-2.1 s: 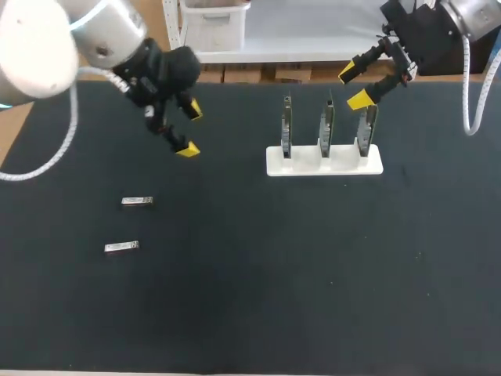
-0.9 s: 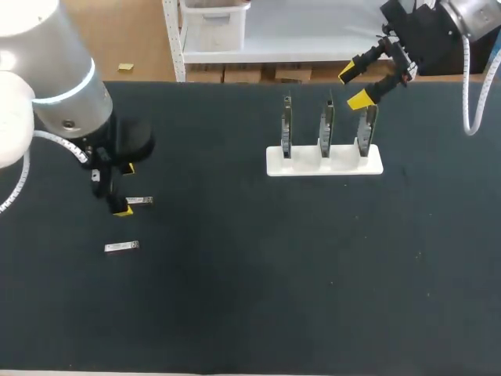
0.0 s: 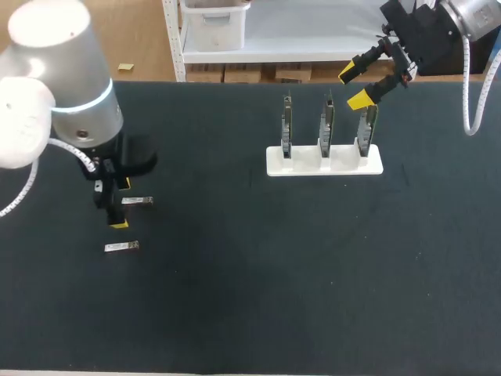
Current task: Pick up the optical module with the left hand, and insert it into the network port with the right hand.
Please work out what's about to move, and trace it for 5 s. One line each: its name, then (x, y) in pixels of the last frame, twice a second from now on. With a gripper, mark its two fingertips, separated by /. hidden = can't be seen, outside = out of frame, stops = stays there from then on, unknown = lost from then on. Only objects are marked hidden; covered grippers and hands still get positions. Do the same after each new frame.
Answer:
small silver optical module: (137, 201) (137, 201) (137, 201) (139, 200) (147, 185) (164, 121) (207, 71) (267, 36) (307, 42) (322, 50) (332, 57)
robot's left gripper: (124, 190)/(122, 225) (124, 189)/(121, 224) (127, 194)/(125, 221) (127, 205)/(126, 209) (137, 189)/(137, 194) (153, 134)/(154, 139) (196, 64)/(199, 68) (263, 39)/(265, 43) (307, 51)/(308, 56) (321, 62)/(321, 66) (331, 68)/(331, 73)

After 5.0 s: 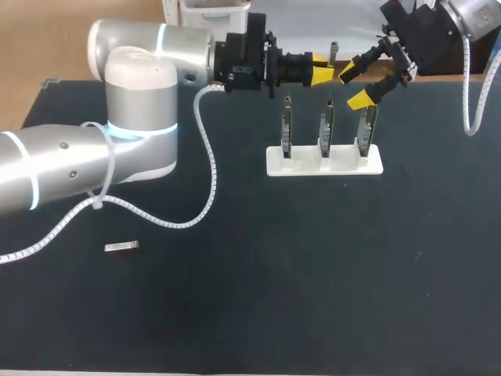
small silver optical module: (332, 57) (333, 62) (334, 68) (336, 70) (335, 72) (335, 73) stops
robot's left gripper: (331, 68)/(331, 73) (332, 73)/(332, 77) (334, 79)/(335, 83) (336, 82)/(336, 86) (336, 83)/(337, 87) (334, 84)/(335, 88) (334, 86)/(335, 89) stops

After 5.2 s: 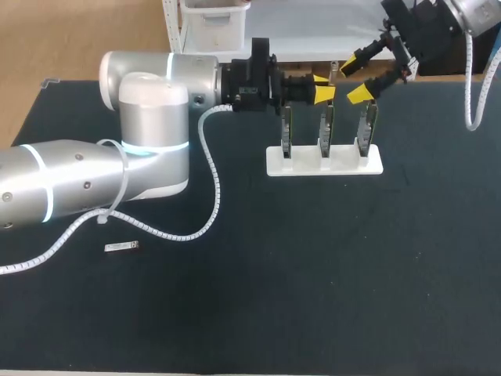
robot's left gripper: (332, 88)/(333, 91) (332, 88)/(333, 91) (332, 88)/(333, 91) (332, 88)/(333, 91) (332, 88)/(333, 91) (332, 88)/(333, 91) (332, 88)/(333, 92) (330, 79)/(335, 100) (326, 78)/(332, 107) (319, 85)/(324, 113) (319, 88)/(323, 117)
robot's right gripper: (350, 99)/(343, 74) (348, 86)/(342, 60) (342, 87)/(335, 61) (334, 85)/(326, 59) (333, 85)/(326, 59) (331, 77)/(328, 66) (330, 74)/(329, 70) stops

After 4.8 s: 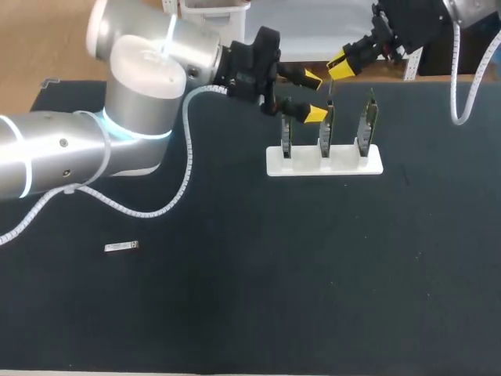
robot's left gripper: (319, 86)/(324, 115) (320, 89)/(324, 118) (320, 95)/(322, 123) stops

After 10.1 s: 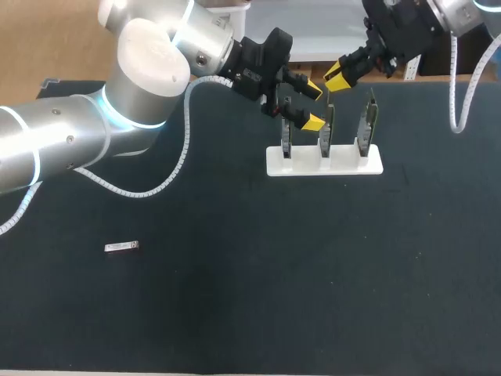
small silver optical module: (330, 91) (330, 93) (330, 95) (330, 96) (330, 96) (330, 96) (330, 99) (329, 105) stops
robot's right gripper: (328, 87)/(327, 82) (328, 89)/(327, 85) (328, 93)/(326, 81) (334, 88)/(329, 63) (330, 75)/(328, 65) (328, 75)/(328, 75) (329, 83)/(329, 82) (328, 93)/(328, 93) (328, 95)/(328, 95) (327, 87)/(327, 87) (359, 70)/(359, 70)

